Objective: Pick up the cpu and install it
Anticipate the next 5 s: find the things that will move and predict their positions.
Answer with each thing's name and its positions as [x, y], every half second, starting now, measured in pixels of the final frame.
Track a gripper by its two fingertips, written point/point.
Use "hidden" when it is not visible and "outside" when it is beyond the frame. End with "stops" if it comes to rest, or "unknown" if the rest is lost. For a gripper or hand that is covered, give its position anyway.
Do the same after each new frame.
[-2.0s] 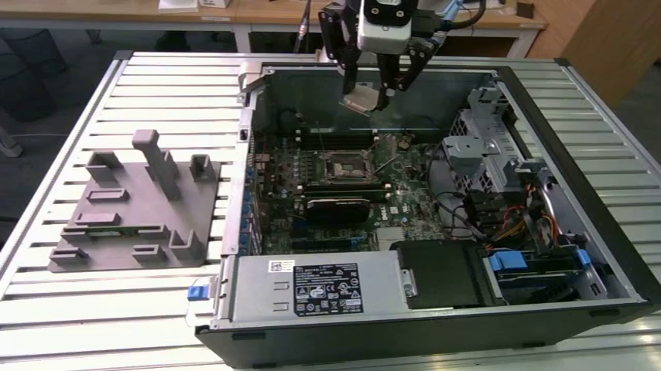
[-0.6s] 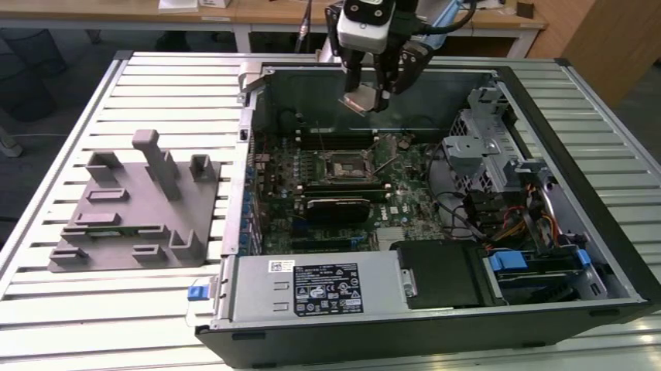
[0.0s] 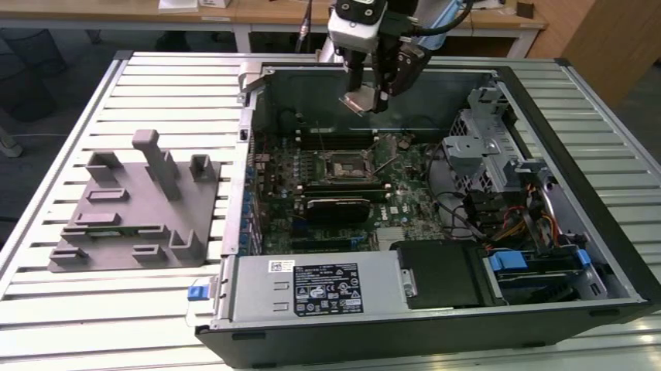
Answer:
silver CPU chip: [362, 100] [362, 100] [362, 101] [362, 102] [362, 104] [362, 105] [361, 106] [361, 108] [360, 109] stops
gripper: [377, 117]/[355, 99] [376, 118]/[356, 99] [375, 119]/[357, 99] [374, 121]/[358, 100] [373, 122]/[359, 101] [372, 123]/[360, 101] [371, 123]/[361, 102] [369, 125]/[361, 104] [368, 128]/[360, 107] stops

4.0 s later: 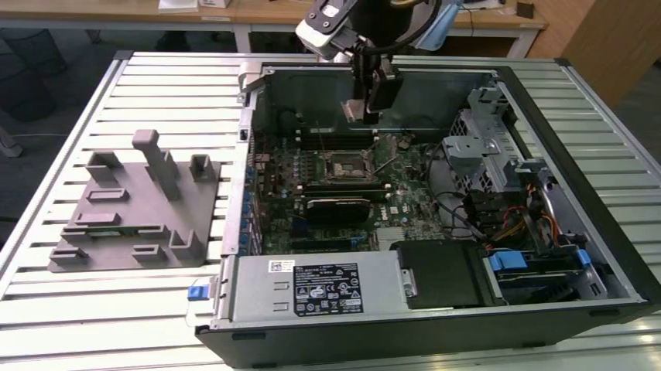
silver CPU chip: [360, 109] [360, 111] [359, 114] [359, 116] [358, 117] [358, 118] [357, 118] stops
gripper: [368, 128]/[360, 107] [366, 132]/[360, 111] [365, 130]/[359, 109] [364, 133]/[358, 112] [363, 134]/[358, 114] [363, 135]/[358, 115] [363, 137]/[358, 116] stops

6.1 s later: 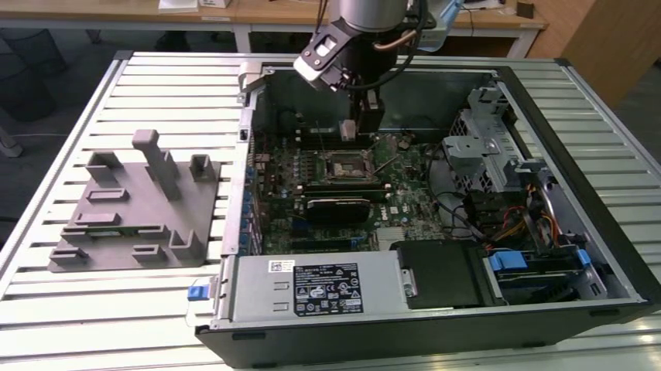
silver CPU chip: [355, 129] [355, 130] [355, 131] [354, 132] [354, 133] [354, 136] [353, 139] [352, 142] [352, 144] stops
gripper: [360, 146]/[356, 126] [360, 147]/[356, 127] [360, 148]/[355, 128] [359, 149]/[355, 129] [359, 150]/[355, 131] [358, 153]/[354, 134] [358, 156]/[354, 137] [357, 158]/[353, 138] [356, 160]/[352, 141] [355, 164]/[351, 144] [354, 165]/[351, 146]

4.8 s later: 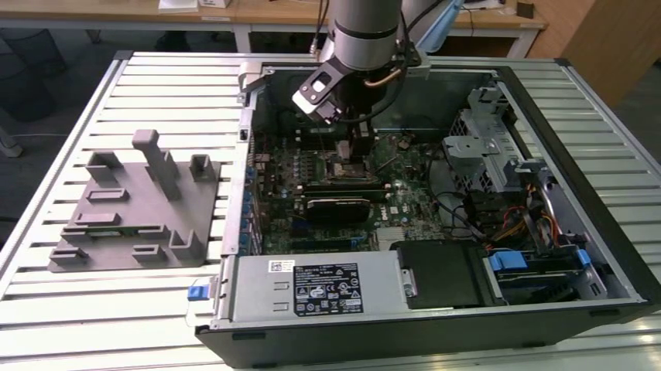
silver CPU chip: [351, 148] [351, 151] [351, 153] [350, 155] [350, 157] [350, 158] [349, 160] stops
gripper: [354, 165]/[351, 146] [354, 165]/[351, 146] [353, 168]/[350, 149] [353, 170]/[350, 151] [352, 171]/[349, 152] [352, 173]/[349, 154] [351, 176]/[348, 157] stops

